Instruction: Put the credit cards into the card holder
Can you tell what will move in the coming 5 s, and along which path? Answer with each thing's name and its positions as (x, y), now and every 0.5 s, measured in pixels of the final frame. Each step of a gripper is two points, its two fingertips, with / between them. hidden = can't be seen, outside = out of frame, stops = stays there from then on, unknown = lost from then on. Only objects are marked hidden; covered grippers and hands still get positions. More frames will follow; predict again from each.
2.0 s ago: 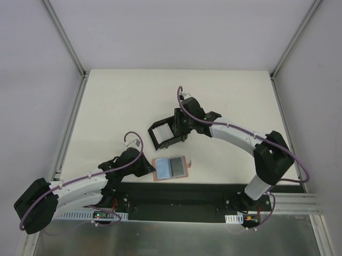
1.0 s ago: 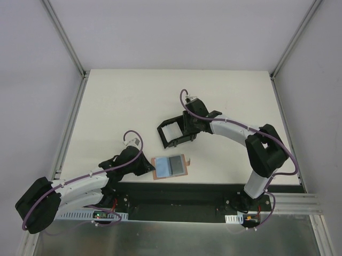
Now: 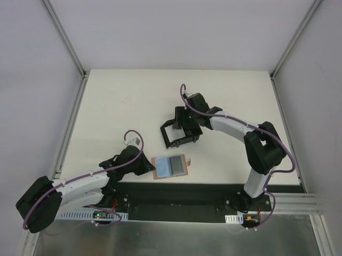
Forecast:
black credit card: (183, 129) (183, 129) (182, 129) (181, 129) (182, 127) (185, 126) (185, 135) (182, 156) (178, 159) (174, 163) (171, 165)
robot's right gripper: (174, 127)/(185, 126) (173, 130)/(183, 129) (175, 129)/(181, 129) (177, 128)/(179, 128) (181, 124)/(181, 124) (186, 117)/(186, 117) (189, 130)/(189, 130) (183, 153)/(183, 153) (177, 162)/(177, 162) (174, 162)/(174, 162) (172, 162)/(172, 162)

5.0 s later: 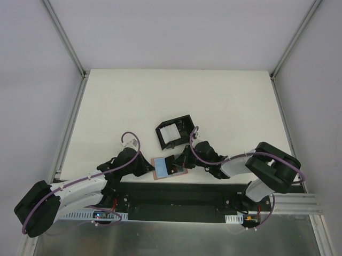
tan card holder with blue sleeves: (170, 167) (170, 167) (170, 167) (170, 167) (170, 167) (170, 167) (170, 167) (170, 167) (172, 167) (177, 165) (178, 165)
black credit card: (171, 165) (174, 165) (171, 165) (168, 166) (168, 166) (165, 167) (164, 167) (164, 168) (166, 167) (173, 163) hidden
robot's left gripper: (154, 168)/(154, 168) (154, 168)/(154, 168) (154, 168)/(154, 168) (154, 168)/(155, 168) (155, 168)/(155, 168) (155, 167)/(155, 167) (155, 167)/(155, 167) (155, 168)/(155, 168) (155, 169)/(156, 169) (166, 162)/(166, 162) (169, 161)/(169, 161)
robot's right gripper: (172, 162)/(172, 162) (175, 162)/(175, 162) (172, 163)/(172, 163) (170, 163)/(170, 163) (169, 163)/(173, 164) (165, 165)/(169, 165) (166, 166)/(167, 166) (168, 165)/(172, 165) (177, 165)/(178, 165) (176, 164)/(176, 164) (183, 163)/(183, 163)

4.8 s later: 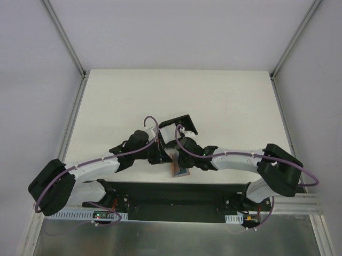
tan card holder with blue sleeves: (180, 165) (176, 167) (174, 168) stops
robot's left gripper: (172, 160)/(172, 160) (161, 166)/(162, 166) (159, 168)/(159, 168) stops
robot's right gripper: (179, 163)/(179, 163) (186, 162)/(186, 162) (188, 158)/(189, 158) (176, 167)/(176, 167) (178, 161)/(181, 160) (177, 130)/(188, 129) (170, 129)/(181, 127) (170, 131)/(181, 130) (170, 133)/(179, 132) (171, 132)/(177, 132) (172, 131)/(176, 131)

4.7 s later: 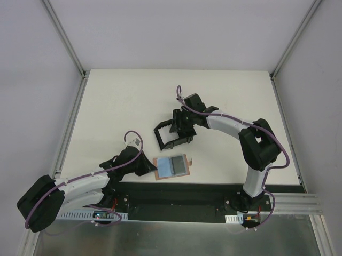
black credit card: (177, 130) (177, 129) (176, 126) (178, 119) (182, 145) (177, 161) (173, 164) stops
robot's right gripper: (171, 131)/(177, 131) (173, 130)/(175, 130) (177, 127)/(177, 127) (180, 119)/(180, 119) (184, 145)/(184, 145) (178, 164)/(178, 164) (174, 164)/(174, 164) stops

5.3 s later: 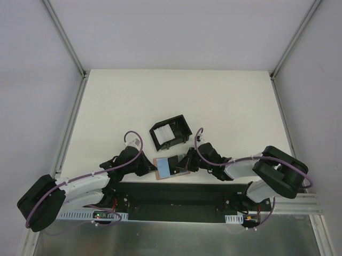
black credit card: (174, 165) (173, 165) (173, 165) (173, 166) (172, 165) (171, 166) (170, 166) (168, 167) stops
robot's right gripper: (176, 165)/(176, 165) (175, 166)/(175, 166) (175, 166)/(175, 166) (175, 166)/(175, 166) (174, 166)/(174, 166) (171, 167)/(172, 167) (173, 166)/(176, 166) (171, 167)/(174, 167) (168, 168)/(171, 168) stops

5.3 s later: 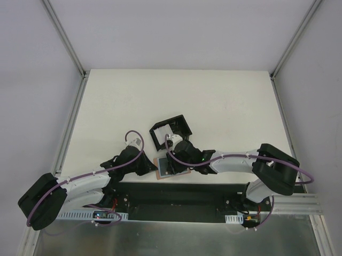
black credit card: (166, 166) (166, 166) (165, 166) (165, 167) (165, 167) (165, 167) (170, 165) (178, 165) (181, 167) stops
robot's left gripper: (157, 168)/(157, 168) (157, 168)/(157, 168) (157, 168)/(157, 168) (157, 168)/(158, 168) (157, 168)/(157, 168) (157, 167)/(157, 167) (165, 162)/(165, 162) (170, 163)/(170, 163) (161, 167)/(161, 167) stops
robot's right gripper: (168, 168)/(172, 166) (168, 164)/(174, 162) (165, 165)/(169, 163) (165, 166)/(169, 164) (168, 161)/(172, 160) (180, 162)/(181, 162) (177, 161)/(179, 161) (182, 162)/(184, 161) (184, 159)/(187, 159) (183, 161)/(190, 160) (192, 160)/(202, 160)

